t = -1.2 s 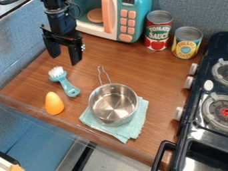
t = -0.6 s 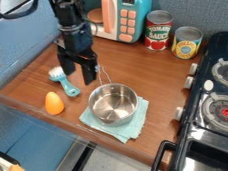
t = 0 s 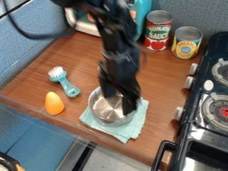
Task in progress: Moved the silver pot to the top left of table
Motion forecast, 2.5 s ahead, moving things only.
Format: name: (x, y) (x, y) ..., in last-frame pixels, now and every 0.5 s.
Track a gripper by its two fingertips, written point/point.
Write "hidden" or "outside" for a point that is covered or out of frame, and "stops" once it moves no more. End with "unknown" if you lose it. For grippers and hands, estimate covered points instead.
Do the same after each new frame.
silver pot: (113, 103) (113, 103) (113, 105) (105, 77) (95, 63) (86, 55)
black robot gripper: (109, 97)/(128, 114) (117, 119)/(131, 138) (120, 122)/(125, 129) (116, 88)/(121, 91) (107, 72)/(111, 75) (99, 62)/(102, 65)

